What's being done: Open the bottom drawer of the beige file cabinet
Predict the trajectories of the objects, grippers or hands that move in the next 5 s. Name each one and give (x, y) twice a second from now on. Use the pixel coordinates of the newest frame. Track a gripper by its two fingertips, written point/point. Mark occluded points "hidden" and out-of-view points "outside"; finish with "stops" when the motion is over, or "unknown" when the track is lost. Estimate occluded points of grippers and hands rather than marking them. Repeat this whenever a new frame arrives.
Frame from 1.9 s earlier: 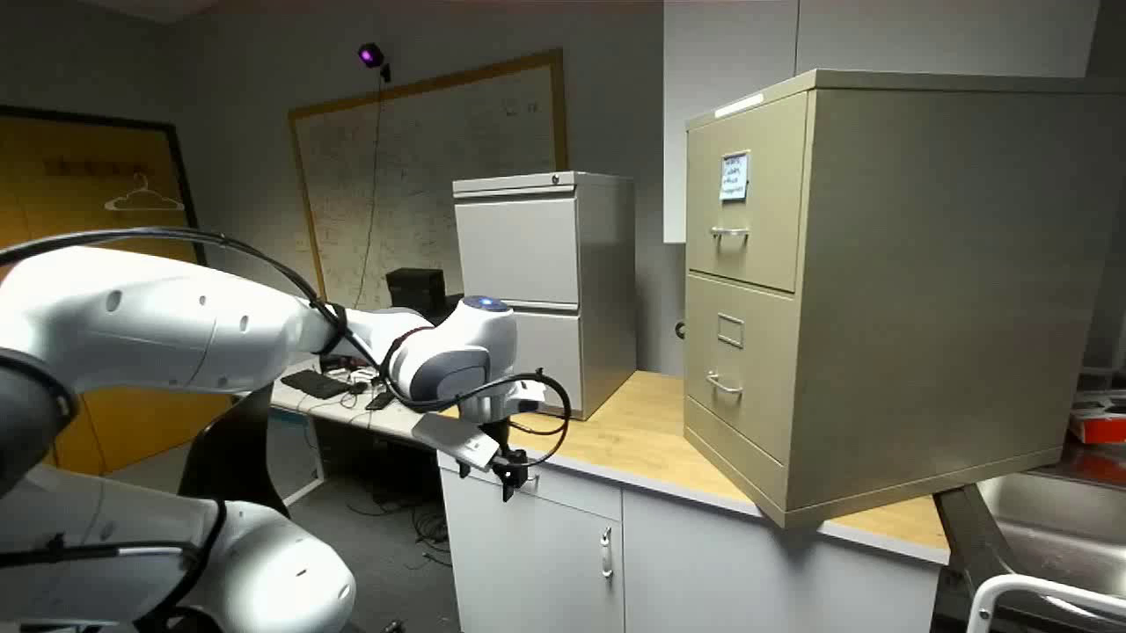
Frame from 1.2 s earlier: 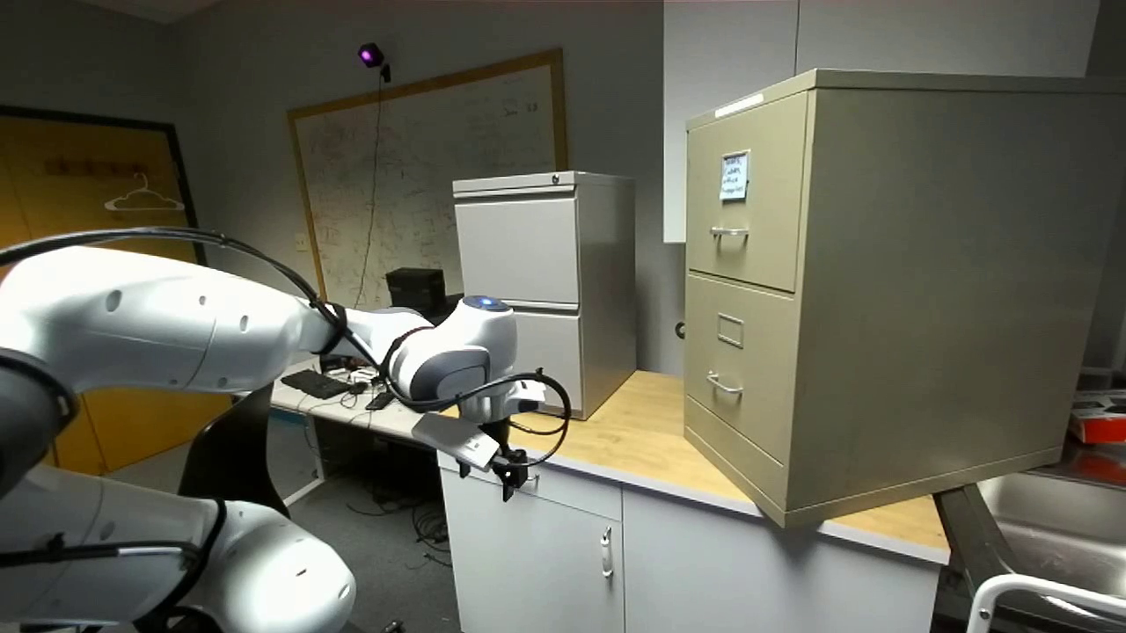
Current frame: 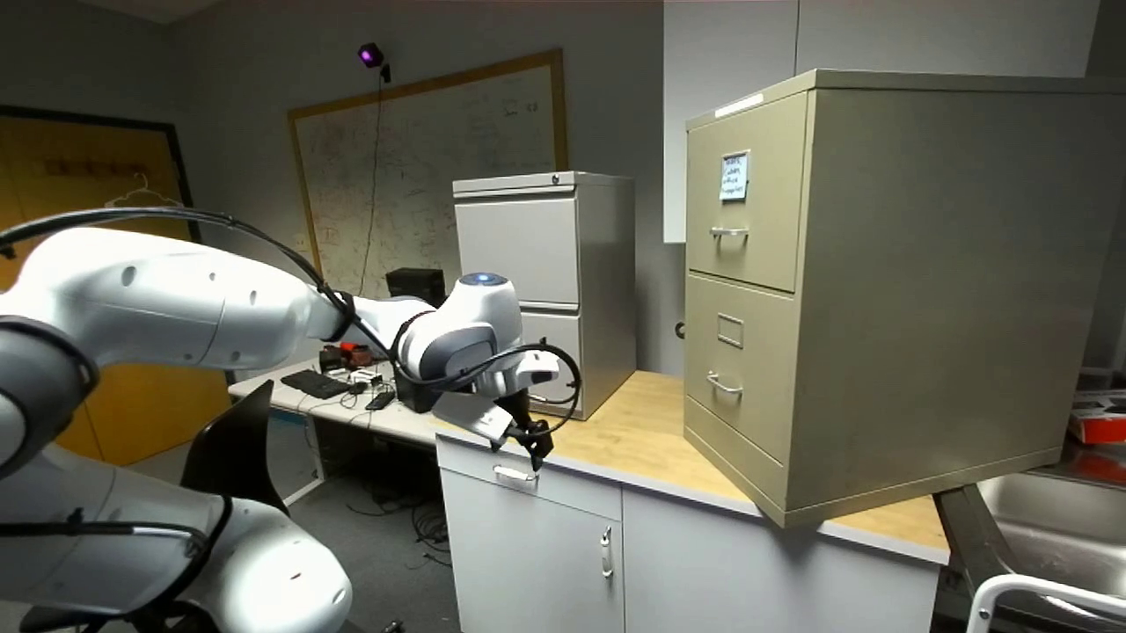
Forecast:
gripper: (538, 468)/(499, 451) (582, 412)/(544, 409) (623, 371)/(584, 380) (655, 368)/(617, 380) (690, 355)/(654, 373) (709, 364)/(673, 383) (723, 371)/(687, 390) (732, 371)/(696, 390) (730, 383)/(692, 399) (727, 390)/(690, 404) (727, 389)/(710, 396)

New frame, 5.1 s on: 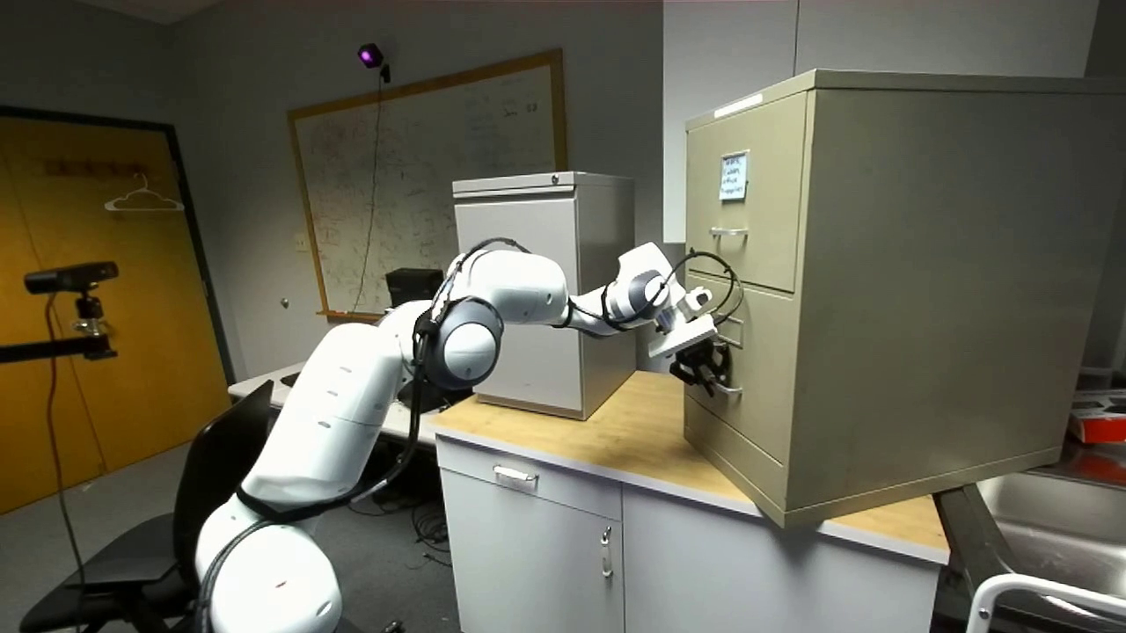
beige file drawer: (739, 366) (739, 366) (739, 366) (738, 366) (734, 368) (728, 370) (716, 375) (703, 380) (686, 387) (671, 391) (656, 395)
gripper: (727, 390)/(716, 394) (726, 390)/(716, 394) (724, 390)/(715, 394) (723, 390)/(715, 394) (718, 390)/(711, 394) (704, 393)/(698, 397) (679, 398)/(674, 401) (650, 403)/(646, 406) (616, 409)/(612, 412) (573, 416)/(569, 419) (531, 424)/(519, 433)

